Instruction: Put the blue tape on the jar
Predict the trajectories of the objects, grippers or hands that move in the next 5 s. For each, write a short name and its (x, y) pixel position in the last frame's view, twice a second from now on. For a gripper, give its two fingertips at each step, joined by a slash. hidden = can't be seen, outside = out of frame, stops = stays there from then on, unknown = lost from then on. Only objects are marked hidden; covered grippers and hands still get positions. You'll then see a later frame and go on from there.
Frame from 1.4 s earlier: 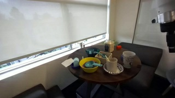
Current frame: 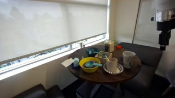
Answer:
blue tape roll: (125, 57) (125, 57) (125, 57) (125, 57) (125, 57) (125, 57) (125, 57) (125, 57) (128, 53) (124, 42) (119, 34)
gripper: (166, 45)/(163, 50) (150, 41)/(143, 43) (147, 44)/(138, 45) (136, 46)/(129, 46) (129, 53)/(122, 54) (125, 56)/(119, 56) (123, 58)/(120, 58) (123, 58)/(122, 58) (126, 53)/(125, 53) (121, 45)/(120, 45) (116, 31)/(115, 31)

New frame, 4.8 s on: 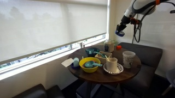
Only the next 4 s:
blue tape roll: (120, 33) (118, 35) (116, 36) (113, 36) (112, 37) (111, 38) (110, 38) stops
gripper: (117, 34)/(117, 34) (115, 31)/(114, 31) (114, 36)/(113, 36) (111, 37)/(110, 37) (111, 38)/(110, 38) (109, 38)/(109, 38) (108, 39)/(107, 39) (108, 39)/(107, 40) (109, 37)/(105, 38)

